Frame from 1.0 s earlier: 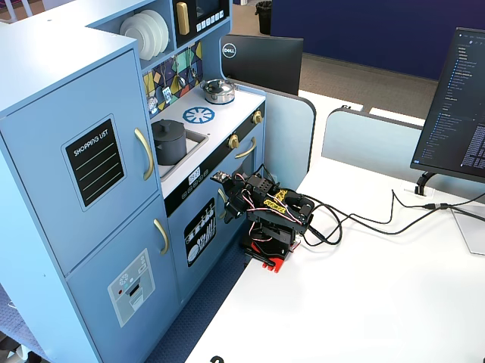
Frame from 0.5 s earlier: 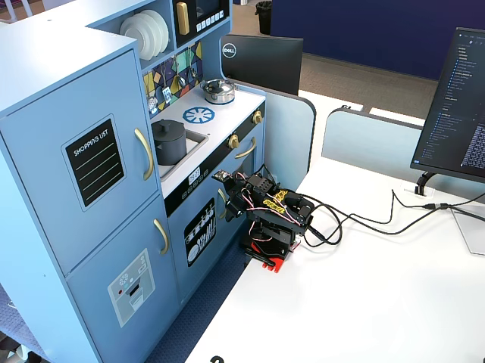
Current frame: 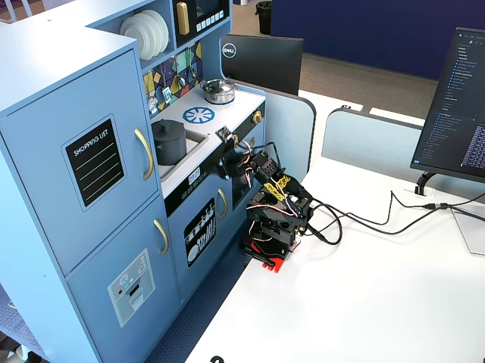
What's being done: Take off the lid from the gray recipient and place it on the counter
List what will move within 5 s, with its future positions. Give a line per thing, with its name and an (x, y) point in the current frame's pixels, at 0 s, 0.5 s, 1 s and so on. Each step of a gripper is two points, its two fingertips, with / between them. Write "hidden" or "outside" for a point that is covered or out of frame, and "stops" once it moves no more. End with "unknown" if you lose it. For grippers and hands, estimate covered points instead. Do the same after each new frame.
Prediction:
gray pot lid: (167, 129) (167, 129) (167, 129) (167, 129) (167, 127) (165, 114) (202, 98) (214, 110) (213, 118) (210, 124) (208, 125)
black robot gripper: (205, 172)/(208, 169) (179, 134)/(189, 126) (164, 132)/(179, 121) (157, 131)/(167, 123) (156, 127)/(161, 122) (157, 113)/(161, 110) (198, 95)/(202, 92) (209, 107)/(214, 104) (208, 116)/(213, 114) (204, 122)/(209, 119) (198, 123)/(212, 119)

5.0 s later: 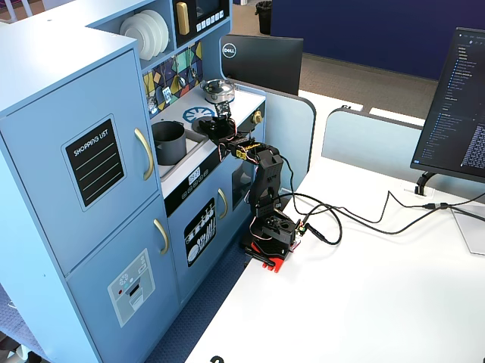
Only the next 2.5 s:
black robot gripper: (198, 123)/(212, 119) (192, 127)/(213, 119) (199, 113)/(217, 108) (214, 178)/(219, 174) (225, 217)/(226, 215) (226, 223)/(228, 221)

